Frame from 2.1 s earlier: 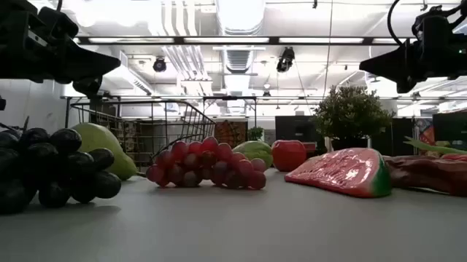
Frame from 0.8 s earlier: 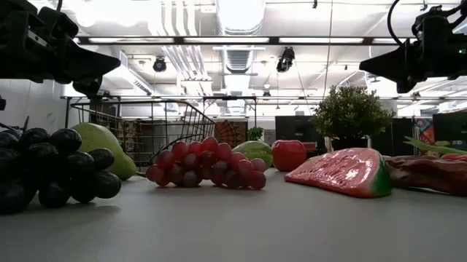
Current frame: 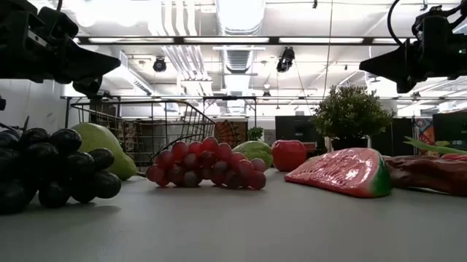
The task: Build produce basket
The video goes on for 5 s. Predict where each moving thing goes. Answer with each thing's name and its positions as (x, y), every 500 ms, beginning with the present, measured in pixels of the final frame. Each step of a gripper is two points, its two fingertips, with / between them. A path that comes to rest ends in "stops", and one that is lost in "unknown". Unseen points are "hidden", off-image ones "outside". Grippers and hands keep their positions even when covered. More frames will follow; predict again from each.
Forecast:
robot's left gripper: (119, 73)/(119, 73) (119, 73)/(119, 73) (119, 73)/(119, 73) (119, 73)/(119, 73) (119, 73)/(119, 73) (121, 44)/(121, 44) (124, 26)/(124, 26) (160, 27)/(160, 27) (141, 29)/(141, 29) (118, 66)/(119, 66) (99, 91)/(118, 81)
robot's right gripper: (361, 74)/(361, 75) (361, 74)/(361, 74) (361, 74)/(361, 75) (361, 74)/(361, 75) (361, 73)/(361, 74) (360, 64)/(360, 64) (360, 62)/(360, 62) (360, 58)/(360, 58) stops

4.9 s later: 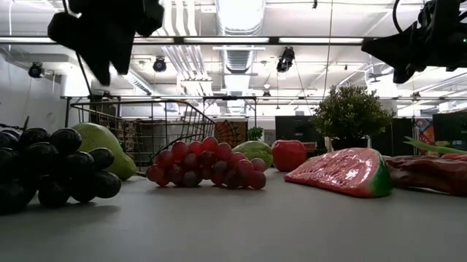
green pear: (98, 151) (98, 151) (97, 151) (95, 151) (93, 152) (91, 152) (89, 152) (85, 150) (149, 38) (162, 40) (168, 50)
robot's left gripper: (104, 82)/(119, 72) (87, 116)/(106, 113) (92, 125)/(109, 125) (89, 131)/(104, 133) (99, 108)/(109, 105) (111, 105)/(120, 91) (91, 135)/(83, 135) (86, 141)/(81, 141) (152, 26)/outside (147, 27)/(169, 27) (155, 45)/(178, 43)
robot's right gripper: (361, 56)/(361, 56) (361, 59)/(360, 60) (360, 60)/(360, 60) (360, 60)/(360, 60) (360, 60)/(360, 60) (360, 60)/(360, 61) (361, 66)/(360, 66) (361, 66)/(361, 66) (360, 57)/(360, 57) (364, 36)/(363, 37) (363, 37)/(363, 38)

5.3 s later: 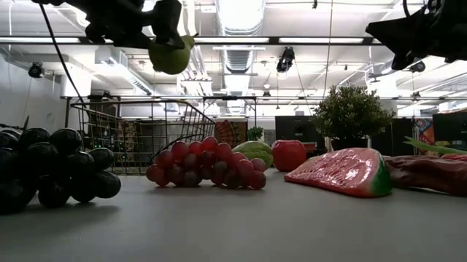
green pear: (171, 54) (185, 26) (193, 3) (183, 13) (178, 25) (174, 29) (171, 29) (170, 29) (170, 28) (170, 32) (181, 45)
robot's left gripper: (156, 45)/(178, 44) (189, 28)/(199, 26) outside (173, 14)/outside (170, 22)/(173, 13) (163, 27)/(166, 19) (161, 29)/(166, 20) (161, 30)/(167, 20) (161, 27)/(166, 19) (160, 26)/(167, 16) (155, 32)/(167, 23)
robot's right gripper: (363, 37)/(363, 38) (359, 24)/(359, 24) outside outside outside outside outside/(199, 6) outside/(186, 8) (181, 1)/(185, 6) (182, 2)/(184, 5) (189, 24)/(191, 26)

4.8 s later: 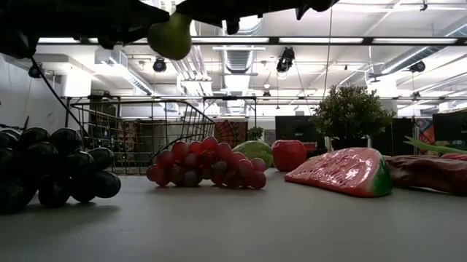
green pear: (171, 35) (193, 57) (177, 90) (173, 129) (175, 143) (175, 145) stops
robot's left gripper: (158, 28)/(168, 17) (150, 29)/(162, 20) (149, 10)/outside (144, 4)/outside (143, 4)/outside (143, 4)/outside (149, 6)/outside outside outside (65, 64)/outside (44, 136)/outside
robot's right gripper: (183, 9)/(185, 12) (200, 36)/(202, 38) (183, 68)/(185, 70) (174, 109)/(177, 110) (177, 122)/(181, 122) (176, 124)/(184, 124) (186, 96)/(195, 97) (224, 49)/(226, 53) (245, 13)/(243, 21) (259, 1)/(257, 11) (268, 9)/(264, 19)

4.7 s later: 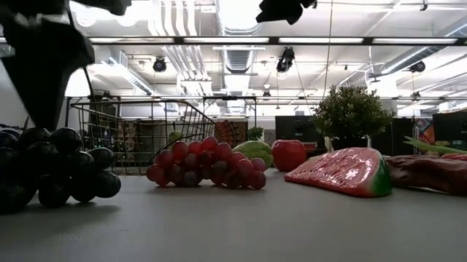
black grape bunch: (53, 170) (53, 170) (48, 139) (105, 83) (178, 20) (169, 76) (161, 132) (148, 148) (140, 158) stops
robot's left gripper: (46, 116)/outside (38, 139)/outside (17, 94)/(5, 89) outside outside (167, 66)/(167, 66) (161, 113)/(161, 113) (158, 117)/(161, 119) (163, 105)/(170, 107) (199, 30)/(204, 21) (214, 18)/(217, 5)
robot's right gripper: (263, 7)/(260, 17) (277, 7)/(272, 19) (305, 9)/(292, 20) (318, 34)/(304, 37) (339, 23)/(330, 26) (342, 21)/(336, 23) (341, 21)/(337, 22) (341, 21)/(337, 22) (340, 24)/(337, 25) (339, 26)/(336, 28) (338, 28)/(328, 33)

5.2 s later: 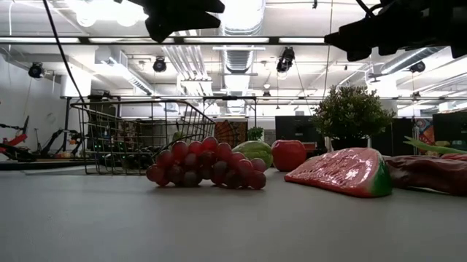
wrinkled green chayote: (251, 156) (251, 156) (251, 156) (251, 156) (251, 156) (251, 156) (251, 156) (256, 157) (269, 159) (282, 159) (284, 159)
robot's left gripper: (216, 21)/(219, 9) (217, 21)/(221, 9) outside (183, 3)/outside outside (180, 1)/outside outside outside outside outside outside
robot's right gripper: (339, 27)/(327, 34) (325, 44)/(317, 49) (277, 70)/(275, 73) (258, 107)/(256, 105) (251, 106)/(249, 104) (258, 144)/(250, 139) (255, 154)/(249, 148) (257, 153)/(254, 151) (273, 96)/(270, 97) (266, 61)/(266, 61) (286, 107)/(281, 107)

